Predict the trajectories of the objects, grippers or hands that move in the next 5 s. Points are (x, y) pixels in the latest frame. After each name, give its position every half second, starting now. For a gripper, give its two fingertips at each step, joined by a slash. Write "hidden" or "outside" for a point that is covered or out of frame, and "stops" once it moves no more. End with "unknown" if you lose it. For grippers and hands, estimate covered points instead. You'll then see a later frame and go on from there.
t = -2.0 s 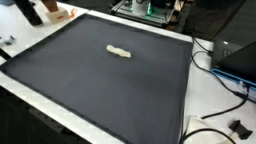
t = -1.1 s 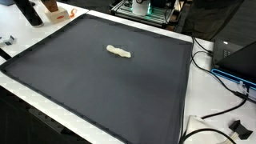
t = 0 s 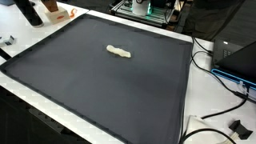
white dough scraper with markers: hidden hidden hidden hidden hidden hidden hidden hidden (109, 11) (108, 16) (108, 21)
gripper: outside outside outside outside outside outside outside outside (112, 13)/(113, 13) (110, 19)/(110, 19) (110, 24)/(110, 23)

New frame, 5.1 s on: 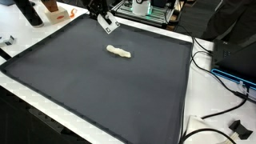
white dough scraper with markers: (108, 22) (110, 24) (110, 25) (109, 20) (109, 15) (110, 10) (115, 8) (116, 11) (118, 19) (116, 27) (114, 29)
gripper: (110, 25)/(111, 25) (112, 26)/(112, 26) (112, 27)/(112, 27) (109, 24)/(110, 24) (107, 16)/(108, 16) (109, 11)/(110, 11) (113, 8)/(114, 8) (114, 9)/(115, 9) (118, 21)/(119, 21) (116, 27)/(116, 27) (116, 29)/(116, 30)

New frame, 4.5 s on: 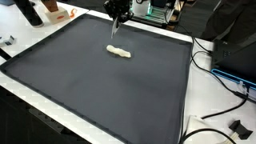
white dough scraper with markers: (116, 26) (114, 29) (113, 31) (109, 32) (105, 32) (105, 34) (105, 34) (107, 34) (110, 33) (115, 30) (121, 27)
gripper: (116, 27)/(116, 27) (116, 29)/(116, 30) (114, 31)/(114, 31) (110, 31)/(110, 32) (105, 32)/(106, 32) (105, 33)/(106, 34) (105, 34)/(106, 34) (106, 34)/(107, 34) (108, 33)/(109, 33) (114, 32)/(114, 32) (119, 29)/(120, 30)

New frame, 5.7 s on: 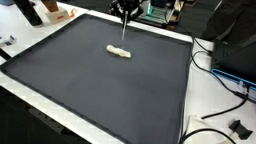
small white dough piece: (128, 55) (128, 55) (128, 55) (128, 55) (128, 55) (128, 55) (128, 55) (129, 54) (130, 52) (130, 48) (130, 50)
white dough scraper with markers: (125, 25) (125, 25) (126, 31) (127, 39) (126, 46) (126, 49) (126, 52) (127, 51) (128, 48) (128, 44) (129, 45)
gripper: (123, 28)/(124, 28) (124, 27)/(124, 28) (125, 31)/(125, 31) (127, 41)/(127, 41) (126, 46)/(127, 46) (126, 51)/(127, 51) (126, 53)/(127, 53) (127, 52)/(127, 53) (128, 49)/(128, 49) (128, 44)/(128, 44) (127, 45)/(128, 45)

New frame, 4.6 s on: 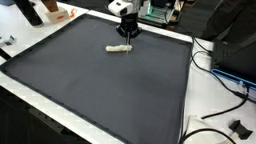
small white dough piece: (130, 48) (130, 51) (129, 57) (129, 57) (128, 53) (126, 50) (126, 47) stops
white dough scraper with markers: (128, 43) (129, 46) (129, 55) (128, 55) (126, 48) (125, 42) (125, 39) (125, 39) (125, 42) (126, 46) (127, 49)
gripper: (128, 43)/(128, 43) (127, 46)/(128, 46) (127, 55)/(127, 55) (126, 55)/(127, 55) (125, 49)/(126, 49) (125, 44)/(125, 44) (125, 40)/(125, 40) (125, 38)/(125, 38) (124, 44)/(125, 44) (126, 52)/(127, 52) (127, 54)/(128, 54)

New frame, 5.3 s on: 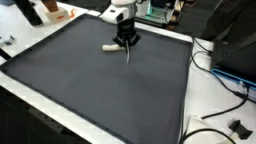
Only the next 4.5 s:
white dough scraper with markers: (128, 52) (134, 46) (133, 35) (132, 24) (131, 19) (130, 15) (128, 17) (125, 20) (122, 22) (118, 25)
gripper: (128, 53)/(128, 53) (133, 48)/(134, 48) (132, 38)/(133, 38) (131, 26)/(131, 26) (129, 16)/(130, 16) (129, 17)/(130, 17) (125, 18)/(126, 18) (123, 22)/(124, 22) (123, 25)/(123, 25) (120, 28)/(120, 27)

